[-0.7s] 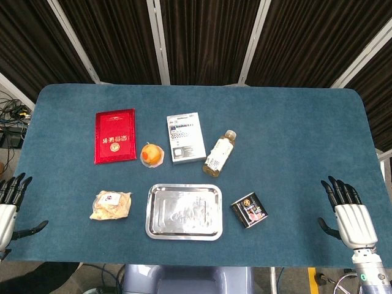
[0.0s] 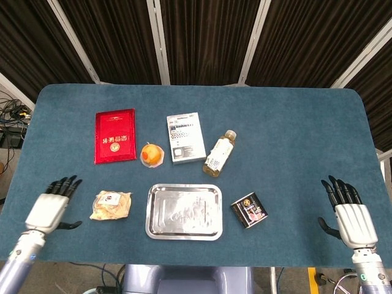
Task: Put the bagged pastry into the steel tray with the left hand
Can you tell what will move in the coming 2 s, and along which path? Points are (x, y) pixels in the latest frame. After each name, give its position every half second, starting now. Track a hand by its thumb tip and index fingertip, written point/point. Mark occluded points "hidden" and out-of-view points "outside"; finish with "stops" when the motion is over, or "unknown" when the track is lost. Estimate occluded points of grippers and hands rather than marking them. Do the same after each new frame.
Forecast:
bagged pastry with white label: (111, 206) (111, 205) (128, 202) (161, 204) (177, 213)
left robot hand: (81, 222)/(82, 180) (115, 216)/(113, 194) (132, 212)/(129, 190) (150, 212)/(154, 180) (148, 214)/(156, 171)

